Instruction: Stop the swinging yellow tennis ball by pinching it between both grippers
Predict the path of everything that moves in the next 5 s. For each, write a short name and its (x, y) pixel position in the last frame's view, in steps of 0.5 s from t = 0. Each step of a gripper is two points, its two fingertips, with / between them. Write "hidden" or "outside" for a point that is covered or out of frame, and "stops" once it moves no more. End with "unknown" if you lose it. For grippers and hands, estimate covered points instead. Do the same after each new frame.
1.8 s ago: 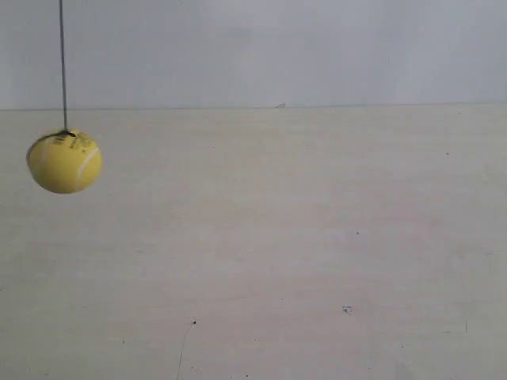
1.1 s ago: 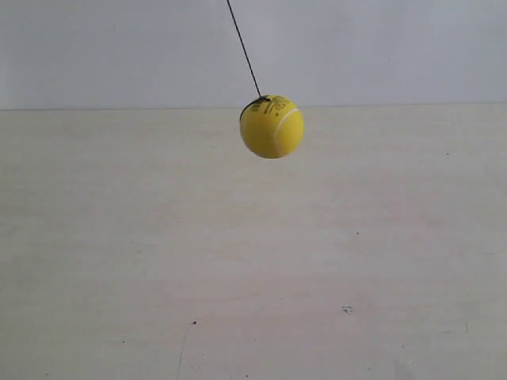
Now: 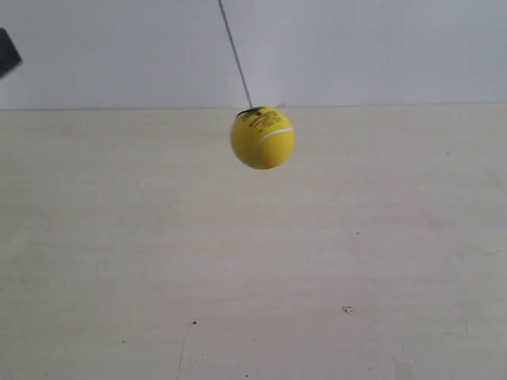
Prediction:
yellow tennis ball: (262, 138) (105, 162) (233, 140) (233, 151) (233, 162) (224, 169) (181, 157) (190, 154) (207, 167) (182, 156) (188, 156)
robot's left gripper: (25, 53)/(27, 54) (152, 131)/(154, 134) (160, 138)/(162, 141) (203, 178)/(205, 181) (207, 179)/(209, 182) (196, 174)/(198, 178) (206, 176)/(207, 180) (194, 191)/(196, 195) (165, 175)/(168, 178) (177, 162)/(180, 166) (174, 164)/(176, 168)
robot's right gripper: outside (360, 132)/(360, 132) (324, 130)/(324, 130) (277, 158)/(277, 158) (276, 166)/(276, 166) (269, 184)/(269, 184) (269, 174)/(269, 174) (269, 174)/(269, 174) (267, 183)/(267, 183) (262, 177)/(262, 177) (257, 147)/(257, 147)

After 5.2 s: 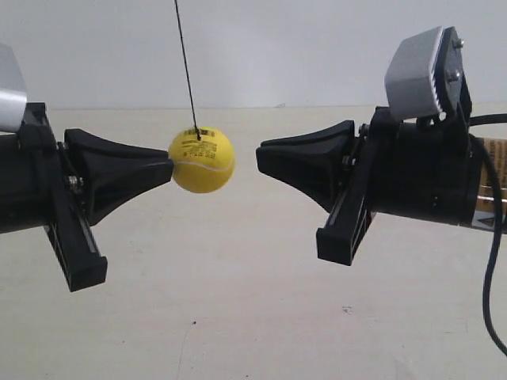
yellow tennis ball: (201, 160) (228, 138) (196, 164) (198, 199) (198, 200) (197, 200) (197, 201) (196, 187) (192, 186) (192, 188) (198, 193)
robot's left gripper: (170, 162)/(172, 166) (185, 190)/(187, 194) (149, 169)/(152, 172) (166, 178)/(168, 181) (166, 178)/(168, 181) (166, 180)/(168, 183) (166, 180)/(168, 183) (152, 181)/(154, 185) (138, 162)/(141, 165) (162, 169)/(164, 172) (167, 179)/(169, 182)
robot's right gripper: (258, 155)/(258, 155) (231, 195)/(231, 195) (231, 194)/(231, 194) (230, 200)/(230, 200) (229, 200)/(229, 200) (229, 201)/(229, 201) (229, 201)/(229, 201) (231, 200)/(231, 200) (237, 194)/(237, 194) (232, 189)/(232, 189) (229, 192)/(229, 192)

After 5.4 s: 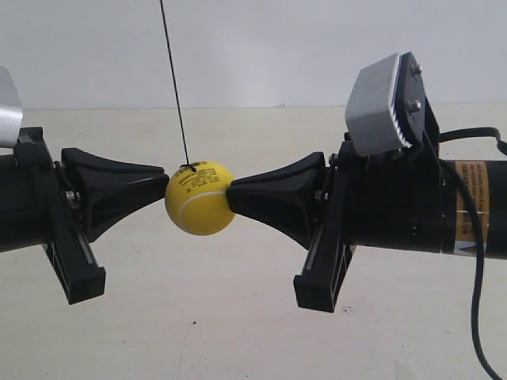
yellow tennis ball: (202, 198) (192, 184) (192, 182) (199, 190) (193, 183) (190, 196) (188, 198) (180, 197) (180, 197) (167, 191) (164, 190)
robot's left gripper: (167, 179)/(169, 182) (151, 182)/(154, 185) (156, 171)/(159, 174) (172, 177)/(174, 181) (170, 182)/(172, 185) (100, 127)/(103, 131) outside outside stops
robot's right gripper: (229, 194)/(229, 194) (247, 185)/(247, 185) (233, 176)/(233, 176) (231, 175)/(231, 175) (231, 175)/(231, 175) (265, 119)/(265, 119) (390, 6)/(390, 6) outside stops

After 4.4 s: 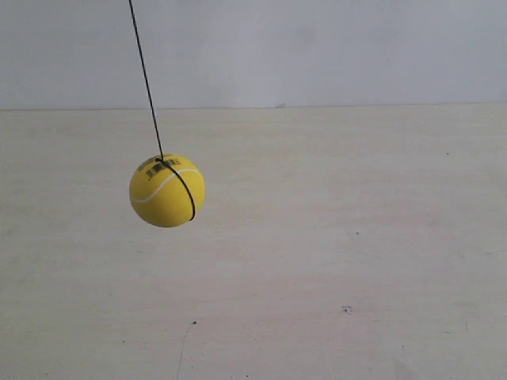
yellow tennis ball: (167, 191) (165, 190) (162, 190) (172, 204) (163, 190) (166, 197) (166, 197) (163, 194) (161, 194) (166, 194) (163, 205)

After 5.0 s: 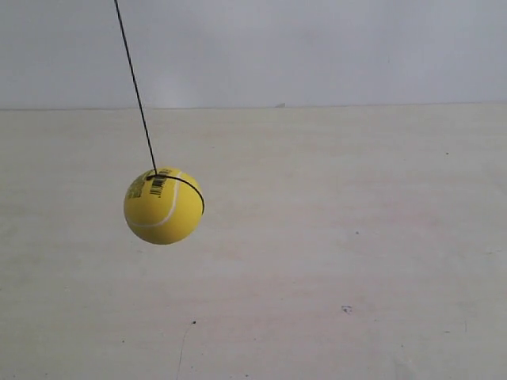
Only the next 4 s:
yellow tennis ball: (163, 205) (175, 216) (168, 213) (166, 213) (167, 216) (150, 208) (157, 214) (154, 210) (160, 211)

